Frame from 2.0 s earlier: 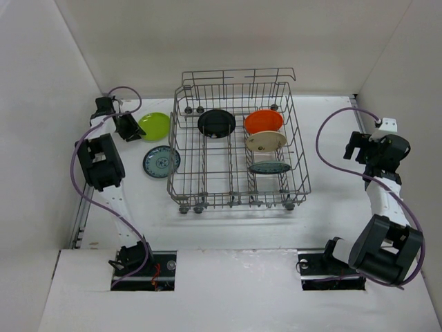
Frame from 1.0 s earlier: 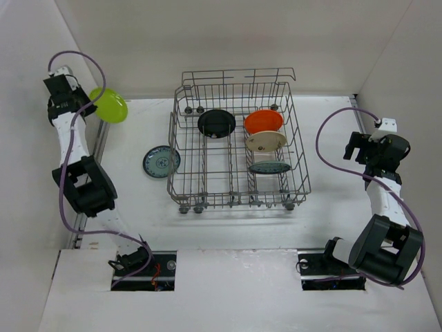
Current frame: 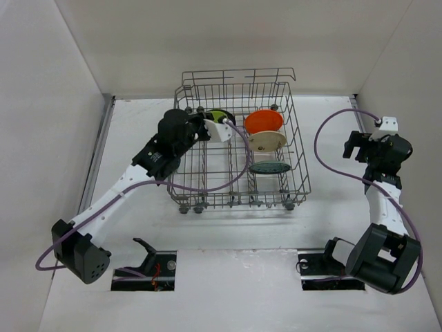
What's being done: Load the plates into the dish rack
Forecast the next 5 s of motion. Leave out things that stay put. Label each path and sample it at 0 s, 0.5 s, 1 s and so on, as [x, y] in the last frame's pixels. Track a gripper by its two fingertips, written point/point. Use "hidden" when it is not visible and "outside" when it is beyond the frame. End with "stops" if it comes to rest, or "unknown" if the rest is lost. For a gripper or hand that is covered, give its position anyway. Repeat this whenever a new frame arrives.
lime green plate: [209, 118] [212, 135] [215, 129] [220, 134] [216, 141] stops
robot's left gripper: [203, 111]/[204, 113] [210, 125]/[211, 127] [214, 118]/[214, 120] [220, 123]/[220, 125] [216, 133]/[216, 134] [216, 131]/[216, 135] [213, 128]/[215, 147] [185, 83]/[202, 110] [105, 120]/[130, 121] [130, 156]/[139, 150] [140, 168]/[146, 162]

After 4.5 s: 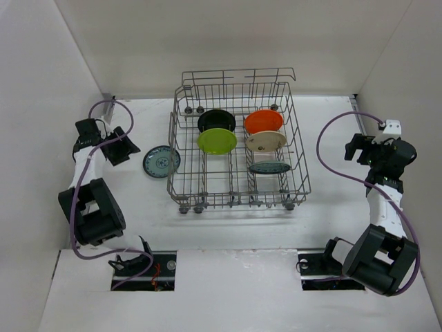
blue patterned plate: [162, 162] [162, 162] [162, 162] [159, 160] [143, 147] [116, 107] [182, 113] [203, 139] [209, 147] [213, 152] [220, 158]
robot's left gripper: [130, 156]/[139, 150] [140, 168]/[146, 162] [144, 173]/[149, 167] [149, 167]/[150, 166] [126, 156]/[127, 155] [96, 101]/[98, 100] [182, 100]/[184, 102] [209, 130]/[210, 132] [214, 142]/[214, 145] [218, 141]/[218, 144] [224, 147]/[224, 149]

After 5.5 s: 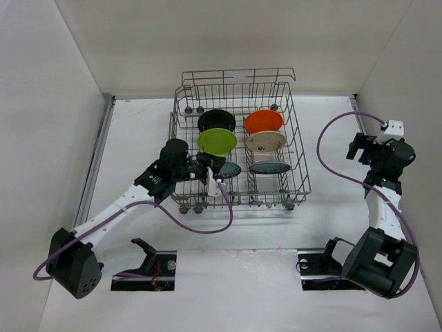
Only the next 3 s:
robot's left gripper: [226, 159]/[226, 161] [225, 167]/[225, 169] [224, 165]/[222, 178] [217, 149]/[219, 176] [154, 78]/[179, 98] [101, 121]/[127, 118] [115, 141]/[139, 137]

